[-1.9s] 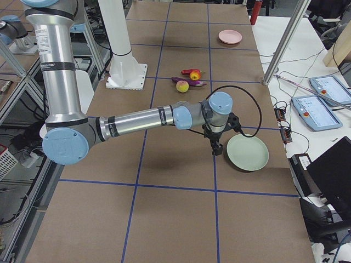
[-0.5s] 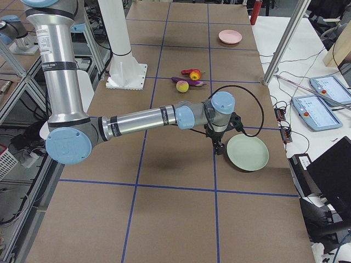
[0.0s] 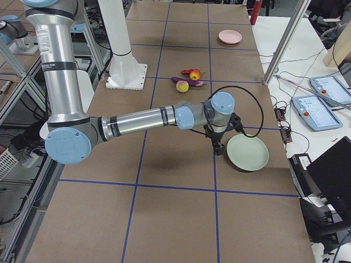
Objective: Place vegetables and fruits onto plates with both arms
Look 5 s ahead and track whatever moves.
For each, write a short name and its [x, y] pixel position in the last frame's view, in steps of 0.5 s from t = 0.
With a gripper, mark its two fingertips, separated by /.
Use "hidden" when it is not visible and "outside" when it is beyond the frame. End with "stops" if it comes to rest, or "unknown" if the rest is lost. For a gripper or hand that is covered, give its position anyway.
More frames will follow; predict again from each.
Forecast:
robot's left gripper: outside/[193, 4] outside/[193, 4] outside/[192, 4] outside/[192, 4] outside/[193, 4] [197, 1]/[197, 5] [203, 9]/[202, 13] [204, 27]/[203, 32] [195, 46]/[195, 52] [192, 60]/[190, 67] [190, 68]/[188, 74]
robot's right gripper: [207, 138]/[215, 154] [206, 141]/[213, 157] [206, 142]/[213, 157] [207, 140]/[214, 156] [205, 141]/[213, 157] [204, 140]/[210, 156] [205, 133]/[211, 148] [205, 127]/[211, 141] [205, 125]/[211, 139] [205, 122]/[210, 135] [205, 114]/[208, 128]

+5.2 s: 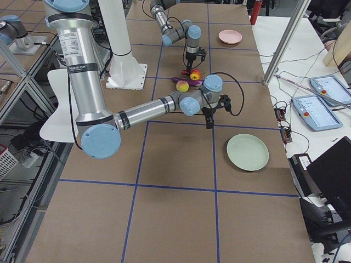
red chili pepper: [192, 72] [193, 69] [195, 66] [207, 50] [219, 34] [230, 29] [232, 36] stops
robot's left gripper: [190, 69]/[188, 76] [189, 72]/[188, 76] [192, 67]/[191, 70] [201, 51]/[201, 53] [215, 36]/[215, 38] [227, 30]/[228, 32] [232, 32]/[232, 35] stops
robot's right gripper: [205, 114]/[208, 127] [204, 115]/[208, 128] [205, 110]/[208, 123] [205, 92]/[206, 104] [201, 78]/[200, 90] [196, 69]/[193, 80] [193, 65]/[190, 76] [195, 65]/[192, 74] [199, 65]/[195, 74] [200, 68]/[196, 76] [198, 69]/[194, 78]

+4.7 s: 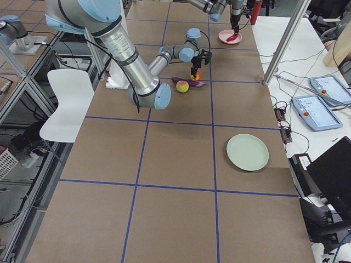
red-yellow pomegranate: [195, 76] [196, 75] [196, 74] [196, 73] [196, 73] [197, 73] [197, 73] [198, 70] [216, 80] [235, 92] [243, 110]
robot's left gripper: [233, 30]/[235, 36] [232, 30]/[234, 36] [232, 30]/[234, 36] [231, 29]/[234, 35] [231, 29]/[234, 35] [231, 29]/[234, 35] [231, 29]/[234, 35] [231, 29]/[234, 35] [231, 30]/[234, 36] [231, 31]/[234, 36] [221, 42]/[226, 47]
robot's right gripper: [199, 68]/[195, 77] [198, 69]/[194, 78] [197, 70]/[193, 78] [198, 67]/[193, 75] [199, 66]/[194, 74] [200, 68]/[195, 76] [200, 70]/[196, 77] [201, 66]/[197, 73] [208, 60]/[203, 67] [233, 76]/[229, 84] [256, 113]/[254, 122]

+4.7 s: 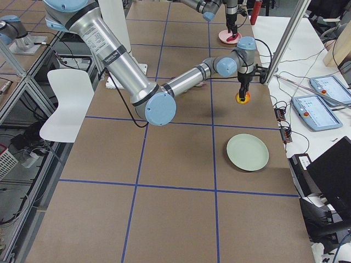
red-yellow pomegranate: [243, 98] [243, 119] [244, 141] [244, 157] [245, 158] [245, 160] stops
purple eggplant: [189, 82] [189, 82] [189, 82] [189, 82] [189, 82] [189, 82] [189, 82] [200, 70] [213, 58] [222, 45] [231, 32]
robot's left gripper: [229, 34]/[233, 39] [213, 50]/[217, 55] [193, 66]/[196, 73] [189, 74]/[192, 81] [194, 75]/[194, 83] [194, 77]/[194, 86] [193, 81]/[193, 87] [199, 78]/[199, 81] [219, 60]/[219, 63] [233, 41]/[233, 44] [239, 27]/[240, 30]
robot's right gripper: [245, 92]/[242, 100] [258, 127]/[257, 136] [250, 146]/[250, 156] [246, 150]/[246, 160] [247, 148]/[247, 161] [250, 148]/[252, 161] [252, 138]/[253, 151] [236, 113]/[236, 125] [215, 91]/[213, 102] [201, 83]/[198, 93] [198, 80]/[194, 91]

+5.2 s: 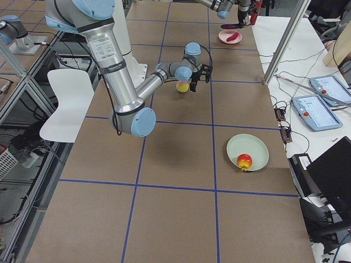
purple eggplant: [235, 26] [233, 31] [233, 33] stops
yellow-pink peach: [183, 87] [183, 87] [183, 87] [183, 87] [183, 87] [183, 87] [183, 86] [183, 86] [192, 89] [206, 94] [221, 99]
robot's left gripper: [239, 26]/[240, 29] [238, 30]/[239, 33] [236, 32]/[237, 37] [239, 28]/[241, 36] [237, 26]/[240, 34] [237, 27]/[239, 34] [236, 26]/[239, 34] [235, 27]/[238, 34] [235, 28]/[238, 35] [234, 29]/[237, 36] [231, 33]/[234, 40]
robot's right gripper: [198, 81]/[194, 91] [198, 82]/[194, 92] [198, 82]/[194, 93] [196, 83]/[192, 93] [187, 83]/[183, 93] [181, 78]/[177, 88] [180, 78]/[176, 88] [184, 80]/[180, 88] [186, 82]/[182, 90] [194, 79]/[190, 86] [220, 93]/[218, 102]

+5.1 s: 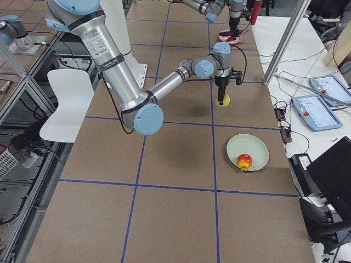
yellow-pink peach: [222, 100] [239, 126] [241, 136] [242, 143] stops
robot's left gripper: [231, 33]/[234, 40] [230, 34]/[233, 41] [229, 35]/[232, 42] [228, 34]/[230, 41] [220, 30]/[222, 36] [209, 22]/[209, 28] [204, 7]/[202, 12] [201, 3]/[199, 7] [200, 1]/[198, 6] outside/[195, 4] outside/[192, 1]
robot's right gripper: [223, 96]/[221, 104] [239, 122]/[239, 131] [242, 134]/[242, 143] [246, 135]/[247, 147] [242, 117]/[243, 130] [219, 98]/[218, 111] [207, 105]/[206, 119] [199, 118]/[197, 133] [186, 135]/[185, 151] [184, 144]/[184, 161] [186, 145]/[186, 162]

